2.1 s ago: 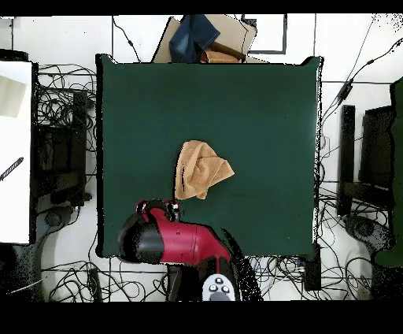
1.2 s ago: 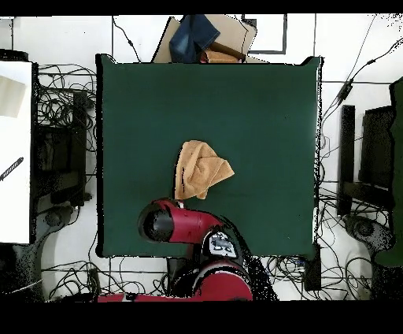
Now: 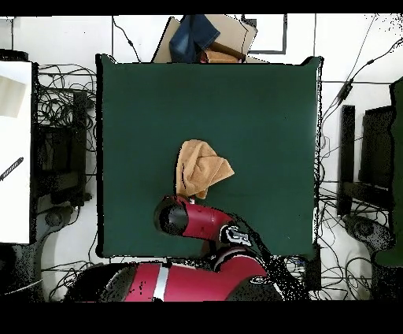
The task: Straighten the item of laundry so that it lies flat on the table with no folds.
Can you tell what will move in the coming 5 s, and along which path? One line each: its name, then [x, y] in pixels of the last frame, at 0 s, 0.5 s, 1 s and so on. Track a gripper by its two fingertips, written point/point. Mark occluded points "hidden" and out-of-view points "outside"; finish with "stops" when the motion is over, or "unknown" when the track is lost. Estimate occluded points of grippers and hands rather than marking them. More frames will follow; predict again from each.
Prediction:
gripper: [174, 200]/[185, 200] [177, 190]/[188, 190] [176, 184]/[188, 184] [171, 184]/[184, 184] [159, 188]/[172, 187] [154, 189]/[167, 188] [157, 189]/[170, 188] [157, 182]/[170, 181] [162, 173]/[175, 173] [168, 169]/[180, 169] [169, 175]/[181, 175]

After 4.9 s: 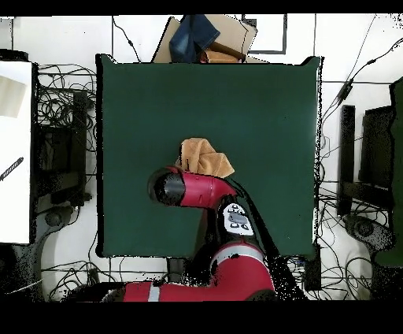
gripper: [170, 175]/[181, 175] [174, 175]/[186, 175] [185, 175]/[185, 175] [184, 175]/[184, 175] [175, 173]/[175, 173] [158, 174]/[158, 174] [159, 175]/[173, 174] [173, 176]/[186, 175] [176, 180]/[189, 179] [181, 181]/[193, 181] [192, 180]/[204, 179]

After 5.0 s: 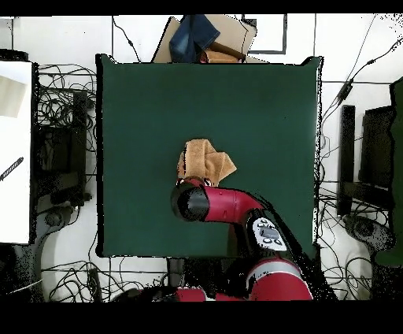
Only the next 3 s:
tan towel: [205, 165] [207, 164] [207, 164] [205, 163] [201, 162] [199, 152] [203, 148]
gripper: [189, 181]/[201, 180] [197, 179]/[204, 179] [199, 179]/[200, 179] [197, 176]/[197, 176] [191, 173]/[192, 173] [194, 161]/[195, 161] [202, 160]/[203, 161]

